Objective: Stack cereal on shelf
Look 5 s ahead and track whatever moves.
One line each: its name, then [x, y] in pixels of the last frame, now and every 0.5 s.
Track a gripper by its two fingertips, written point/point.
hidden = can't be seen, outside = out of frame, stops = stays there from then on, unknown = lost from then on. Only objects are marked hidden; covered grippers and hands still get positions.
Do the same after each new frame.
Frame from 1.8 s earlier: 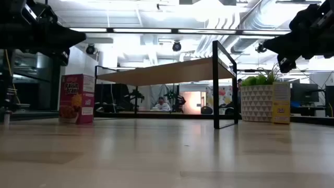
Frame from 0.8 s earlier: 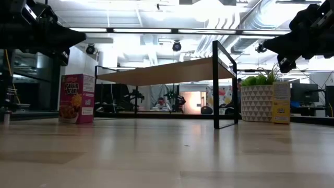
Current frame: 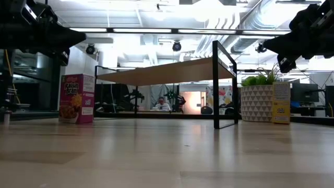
robot's right gripper: [263, 46]/[263, 46] [263, 46]/[263, 46] [263, 46]/[263, 46] [263, 46]/[263, 46] [264, 13]/[264, 13] [242, 20]/[246, 28] [262, 51]/[281, 54] [273, 77]/[297, 77] [269, 85]/[292, 86] [269, 92]/[292, 91] [271, 93]/[291, 92]

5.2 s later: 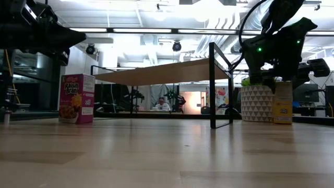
yellow Pops cereal box: [283, 103] [277, 72] [221, 24] [211, 38] [203, 49] stops
robot's right gripper: [274, 93]/[288, 92] [262, 65]/[273, 62] [212, 16]/[218, 17] [196, 34]/[200, 36] [194, 45]/[199, 45] [197, 37]/[201, 40] [199, 45]/[204, 47] [196, 42]/[203, 47] [196, 37]/[204, 43] [192, 18]/[200, 25] [211, 1]/[214, 12]

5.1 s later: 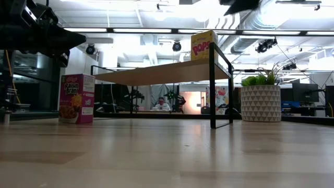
robot's left gripper: [86, 40]/[86, 40] [86, 40]/[86, 40] [87, 32]/[87, 32] [85, 16]/[76, 0] [87, 4]/outside [88, 26]/[81, 3] [21, 33]/[16, 7] outside outside outside outside
robot's right gripper: [220, 6]/[223, 17] outside outside outside outside outside outside outside/[227, 1] outside/[227, 7] outside/[227, 10] outside/[227, 10]

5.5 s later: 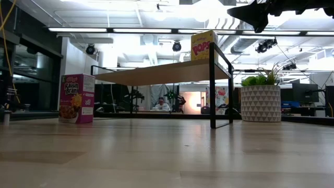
yellow Pops cereal box: hidden hidden hidden hidden [156, 2] [177, 3] [186, 23] [190, 34] [194, 42] [194, 40] [194, 39]
robot's left gripper: outside outside outside outside outside outside [186, 16]/[185, 15] [189, 28]/[188, 28] [192, 35]/[190, 37] [191, 32]/[190, 35] [194, 26]/[193, 28]

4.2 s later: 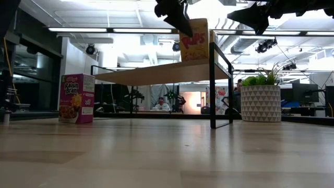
robot's left gripper: [192, 33]/[191, 36] [193, 26]/[192, 30] [194, 25]/[193, 26] [192, 27]/[192, 27] [191, 21]/[191, 22] [186, 10]/[186, 10] [174, 5]/[174, 3] [171, 20]/[171, 20] [179, 36]/[179, 36] [181, 50]/[181, 50] [184, 51]/[184, 51]
robot's right gripper: outside/[227, 15] outside/[227, 15] outside/[227, 15] outside/[227, 15] outside/[227, 15] outside/[227, 16] [232, 1]/[227, 19] [228, 5]/[228, 17] [232, 20]/[232, 20] stops

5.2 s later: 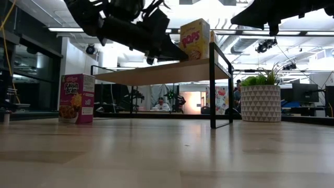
robot's left gripper: [187, 58]/[187, 58] [193, 52]/[193, 52] [192, 53]/[192, 53] [195, 47]/[195, 47] [205, 50]/[205, 50] [205, 53]/[205, 53] [197, 58]/[197, 58] [186, 48]/[186, 48] [131, 15]/[131, 15] [110, 12]/[110, 12] [111, 14]/[111, 14]
robot's right gripper: [231, 21]/[231, 21] [231, 20]/[231, 20] [231, 20]/[231, 20] [231, 19]/[231, 19] [231, 20]/[231, 20] [231, 20]/[231, 20] [231, 20]/[231, 20] [231, 22]/[231, 22] [231, 22]/[231, 22] [228, 30]/[228, 30] [226, 32]/[226, 32]

